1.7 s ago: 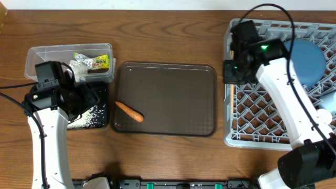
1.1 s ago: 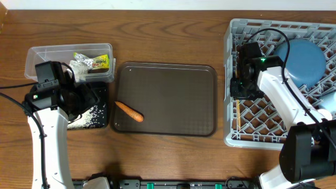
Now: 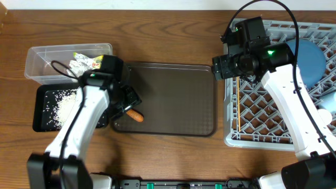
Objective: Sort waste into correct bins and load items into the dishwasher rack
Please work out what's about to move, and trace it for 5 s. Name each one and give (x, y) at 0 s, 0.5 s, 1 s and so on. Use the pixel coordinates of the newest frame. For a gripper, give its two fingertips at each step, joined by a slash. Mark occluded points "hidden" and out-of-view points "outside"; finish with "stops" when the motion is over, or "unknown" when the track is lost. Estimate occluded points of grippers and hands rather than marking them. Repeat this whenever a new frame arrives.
orange carrot: (130, 112) (130, 112) (130, 112) (129, 113) (124, 108) (81, 107) (69, 113) (68, 121) (67, 122) (67, 122) hidden
robot's left gripper: (122, 114)/(136, 104) (126, 119)/(138, 108) (124, 122)/(136, 112) (127, 120)/(133, 114) (122, 110)/(127, 107) (77, 106)/(81, 101) (64, 119)/(66, 114) (67, 123)/(72, 115) (65, 122)/(72, 110) (104, 89)/(126, 82) (99, 121)/(124, 118)
robot's right gripper: (212, 70)/(233, 66) (213, 72)/(233, 69) (214, 72)/(234, 69) (215, 72)/(234, 69) (215, 72)/(234, 69) (215, 72)/(233, 69) (216, 74)/(234, 70) (217, 76)/(234, 72) (216, 74)/(235, 70) (220, 52)/(246, 51) (260, 78)/(287, 87)

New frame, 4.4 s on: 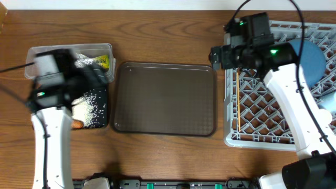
robot's left gripper: (89, 81)/(108, 71) (101, 122)/(126, 119) (87, 124)/(117, 124) (82, 128)/(115, 129) stops
robot's right gripper: (211, 56)/(236, 53) (259, 74)/(286, 82) (247, 105)/(277, 107) (254, 125)/(287, 125) (253, 134)/(284, 135) (255, 135)/(288, 134) (250, 115)/(281, 112) (242, 109)/(272, 105) stops

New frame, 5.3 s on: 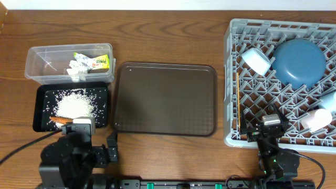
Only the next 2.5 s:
robot's left gripper: (83, 131)/(115, 131) (89, 115)/(117, 114) (90, 108)/(118, 107) stops

